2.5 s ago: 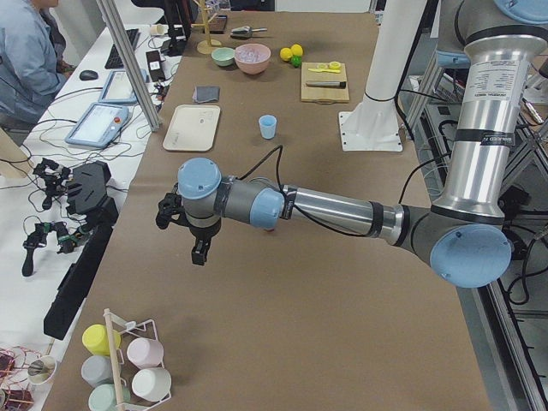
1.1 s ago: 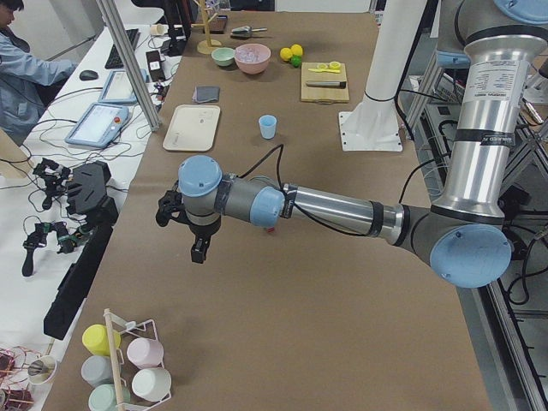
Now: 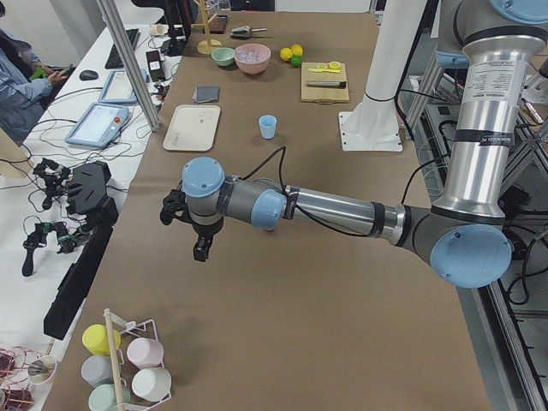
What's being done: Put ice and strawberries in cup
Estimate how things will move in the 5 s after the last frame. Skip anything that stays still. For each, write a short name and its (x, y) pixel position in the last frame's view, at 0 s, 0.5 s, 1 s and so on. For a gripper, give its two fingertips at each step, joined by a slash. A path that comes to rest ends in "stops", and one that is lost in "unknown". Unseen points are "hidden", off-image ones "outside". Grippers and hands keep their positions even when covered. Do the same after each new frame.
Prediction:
right gripper: outside outside (230, 34)/(230, 31) (233, 41)/(233, 37) (235, 48)/(236, 44) (237, 53)/(238, 49) stops

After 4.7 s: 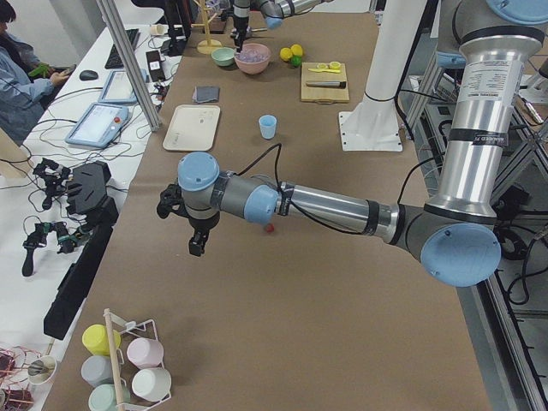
clear ice cube: (240, 54) (238, 56) (237, 59) (242, 78) (252, 96) (265, 114) hidden hidden hidden hidden hidden
right gripper: (239, 53)/(240, 51) (238, 56)/(238, 54) (237, 60)/(237, 57) (242, 79)/(242, 76) (252, 97)/(252, 94) (265, 115)/(265, 112) (268, 119)/(268, 116) (267, 119)/(267, 116) (267, 119)/(267, 114) (257, 99)/(257, 95) (248, 79)/(248, 75)

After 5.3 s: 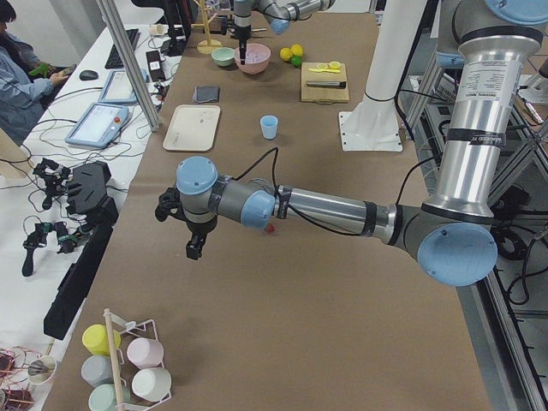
clear ice cube: (256, 62) (256, 62) (256, 62) (256, 62) (256, 62) (255, 61) (254, 61) (253, 62) (252, 66) (250, 71) (261, 96)
right gripper: (242, 65)/(242, 62) (252, 58)/(252, 55) (256, 57)/(256, 54) (256, 60)/(256, 56) (257, 62)/(257, 59) (256, 62)/(256, 59) (255, 62)/(255, 59) (253, 62)/(253, 60) (252, 67)/(252, 65) (250, 72)/(250, 69) (261, 97)/(261, 94)

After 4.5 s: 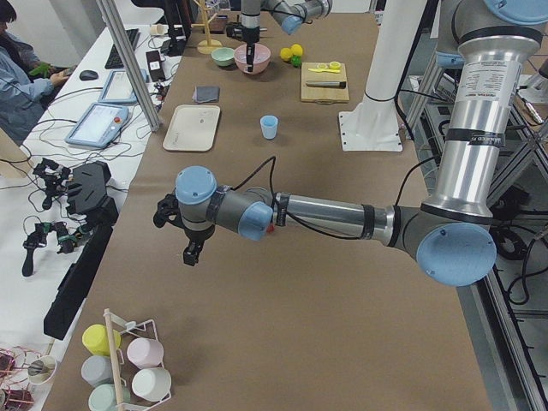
clear ice cube: (250, 71) (261, 97) (265, 105) (269, 111) (272, 116) (270, 121) hidden hidden hidden hidden hidden
right gripper: (250, 72)/(250, 69) (261, 98)/(261, 95) (265, 106)/(265, 103) (269, 112)/(269, 109) (272, 117)/(272, 115) (270, 122)/(270, 118) (265, 111)/(265, 107) (260, 96)/(260, 93) (255, 81)/(255, 78) (255, 64)/(255, 61) (257, 55)/(257, 52)

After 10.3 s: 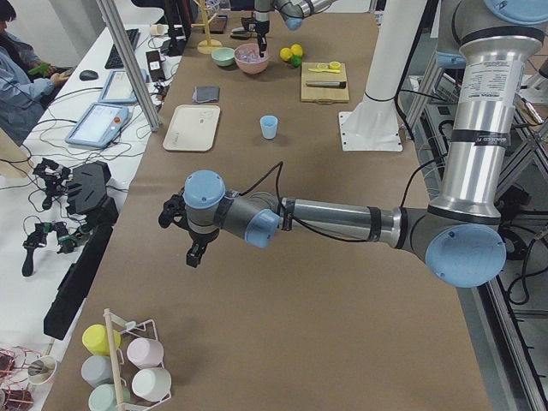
clear ice cube: (262, 57) (255, 57) (248, 57) (253, 72) (260, 92) (264, 101) (267, 109) (270, 117) hidden hidden hidden
right gripper: (262, 58)/(262, 56) (255, 58)/(255, 55) (248, 57)/(248, 55) (253, 73)/(253, 71) (260, 93)/(260, 90) (264, 102)/(264, 99) (267, 110)/(267, 107) (270, 118)/(270, 115) (266, 112)/(266, 108) (261, 104)/(261, 100) (258, 99)/(258, 96)

